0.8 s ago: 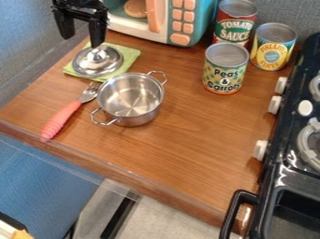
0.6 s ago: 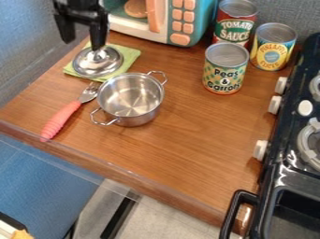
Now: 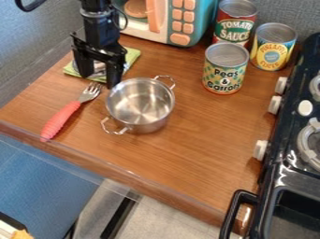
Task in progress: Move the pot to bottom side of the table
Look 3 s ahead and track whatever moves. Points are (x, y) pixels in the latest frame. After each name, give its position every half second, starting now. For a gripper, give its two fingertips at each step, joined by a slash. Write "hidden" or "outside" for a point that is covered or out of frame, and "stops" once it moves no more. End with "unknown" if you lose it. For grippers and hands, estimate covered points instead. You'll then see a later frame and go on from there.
silver pot: (140, 105) (146, 109) (146, 109) (146, 109) (149, 99) (166, 116) (181, 144)
black robot gripper: (86, 77)/(113, 88) (97, 76)/(123, 90) (104, 90)/(124, 100) (111, 103)/(125, 109) (116, 94)/(126, 98) (133, 106)/(142, 111) (149, 130)/(159, 137)

